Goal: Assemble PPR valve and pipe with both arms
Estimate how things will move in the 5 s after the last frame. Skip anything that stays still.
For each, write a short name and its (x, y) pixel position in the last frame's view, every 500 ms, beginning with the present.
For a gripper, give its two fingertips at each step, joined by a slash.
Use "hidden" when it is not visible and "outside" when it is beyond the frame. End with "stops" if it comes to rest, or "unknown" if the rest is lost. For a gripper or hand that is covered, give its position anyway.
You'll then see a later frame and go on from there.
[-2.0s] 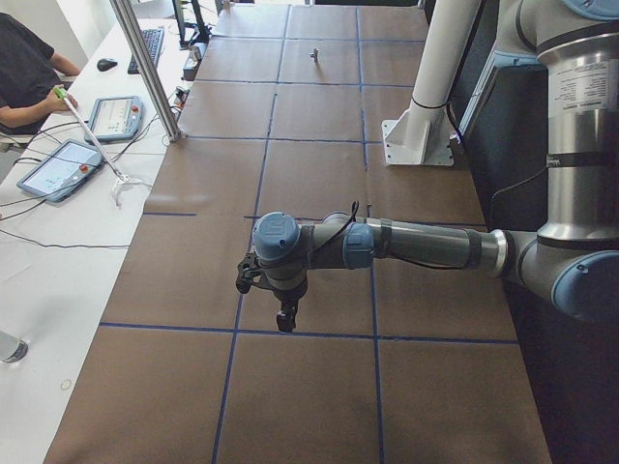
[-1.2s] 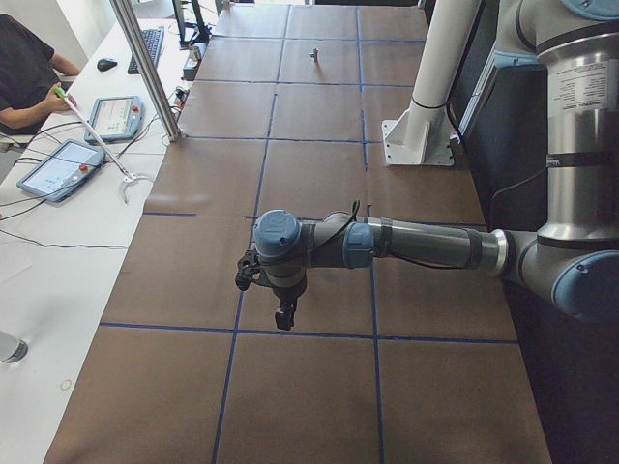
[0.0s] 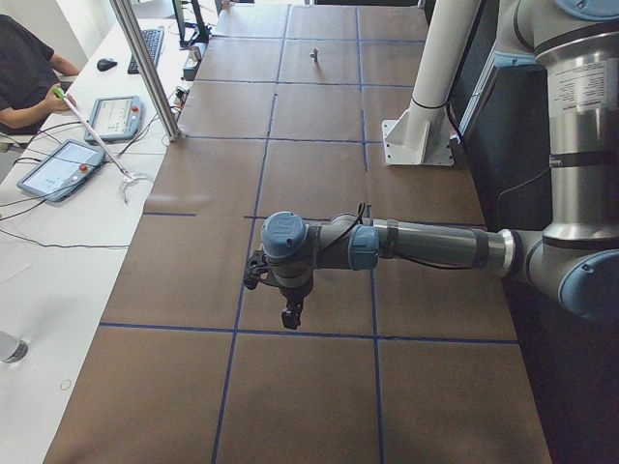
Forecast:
white and brass PPR valve: hidden hidden (304, 250) (304, 250) (304, 250) (304, 250) (303, 243) (302, 213) (300, 184) (304, 152) (308, 134)
robot's left gripper: (297, 322)/(307, 289) (290, 300)/(303, 271) (292, 266)/(300, 240) (299, 253)/(304, 228) (302, 256)/(307, 232) (304, 257)/(308, 235) (305, 252)/(307, 243) (307, 237)/(309, 228) (299, 193)/(300, 184) (308, 150)/(308, 142) (312, 130)/(313, 123)

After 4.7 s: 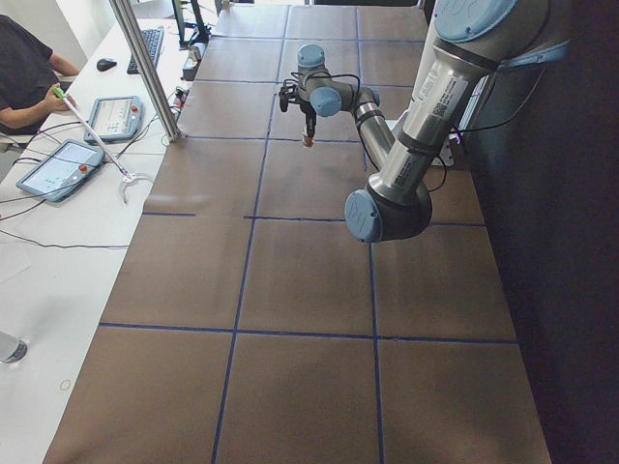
robot's left gripper: (311, 138)/(312, 130) (311, 126)/(311, 120) (311, 125)/(311, 119) (310, 127)/(310, 121) (310, 128)/(310, 122) (311, 128)/(312, 123) (312, 129)/(312, 123) (310, 132)/(311, 118) (308, 124)/(309, 108) (305, 117)/(306, 99) (303, 127)/(304, 108)
robot's right gripper: (319, 4)/outside (319, 5)/outside (319, 5)/outside (319, 5)/outside (319, 5)/outside (319, 5)/outside (319, 5)/outside (319, 6)/outside (319, 7)/(315, 1) (320, 14)/(317, 8) (316, 28)/(315, 22)

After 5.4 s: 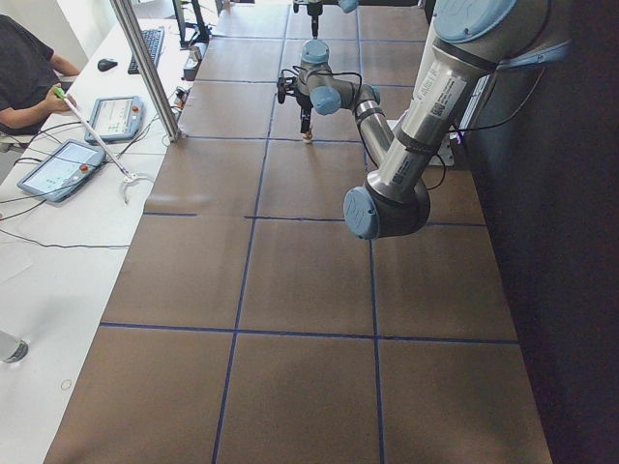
robot's left gripper: (303, 132)/(304, 112) (304, 135)/(304, 115) (304, 135)/(304, 115) (304, 135)/(305, 115) (305, 134)/(305, 114) (305, 132)/(305, 111) (307, 135)/(307, 114) (307, 142)/(307, 122) stops
robot's right gripper: (316, 43)/(316, 34) (319, 55)/(317, 46) (317, 58)/(316, 51) (316, 58)/(315, 52) (316, 56)/(316, 53) (312, 53)/(312, 50) (305, 71)/(307, 68) (304, 93)/(307, 91) (303, 108)/(307, 105) (307, 114)/(310, 111) (307, 115)/(311, 112)

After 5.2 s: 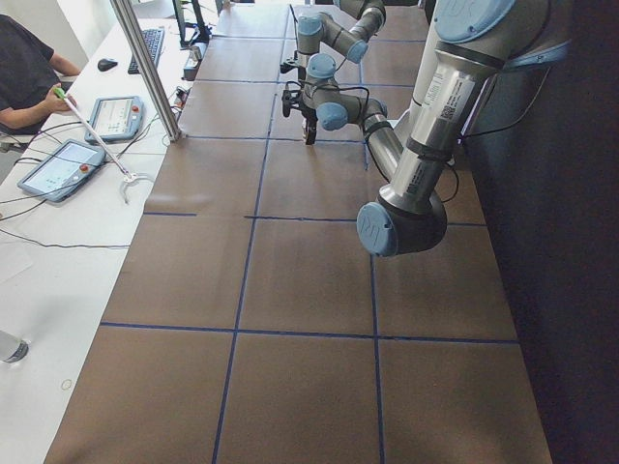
robot's left gripper: (309, 144)/(309, 123) (309, 143)/(308, 122) (309, 141)/(309, 120) (309, 140)/(309, 119) (309, 141)/(309, 120) (301, 153)/(303, 131) (285, 189)/(292, 166) (271, 238)/(284, 215) (263, 290)/(279, 261) (272, 327)/(284, 294) (270, 324)/(280, 290)
robot's right gripper: (307, 116)/(311, 113) (307, 116)/(310, 113) (307, 116)/(311, 113) (304, 117)/(314, 109) (302, 110)/(312, 101) (302, 73)/(312, 67) (306, 41)/(310, 35) (311, 14)/(311, 7) outside outside (322, 2)/outside

